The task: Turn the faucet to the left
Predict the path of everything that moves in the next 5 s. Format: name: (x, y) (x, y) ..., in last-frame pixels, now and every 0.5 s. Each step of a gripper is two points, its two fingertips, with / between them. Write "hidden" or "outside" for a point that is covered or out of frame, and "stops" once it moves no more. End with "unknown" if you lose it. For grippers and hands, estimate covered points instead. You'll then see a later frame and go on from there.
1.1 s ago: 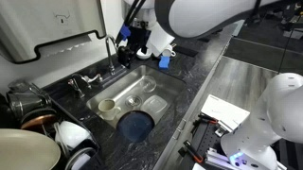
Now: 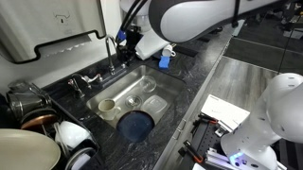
gripper: (145, 53)/(128, 64) (149, 54)/(132, 59) (148, 53)/(132, 54) (144, 51)/(130, 49) (145, 49)/(133, 46) (140, 50)/(130, 44) (135, 54)/(130, 45) (137, 57)/(132, 49) (137, 59)/(131, 50) (137, 59)/(132, 52) (141, 58)/(139, 56)

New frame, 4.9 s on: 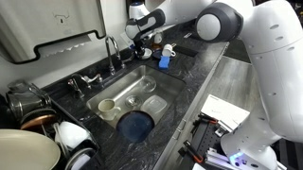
gripper: (141, 58)/(139, 55) (138, 57)/(138, 57) (137, 54)/(137, 54) (135, 52)/(135, 52) (135, 54)/(135, 54) (140, 60)/(140, 60) (140, 60)/(140, 60) (138, 55)/(138, 55) (134, 51)/(134, 51) (137, 56)/(137, 56) (136, 58)/(136, 57)

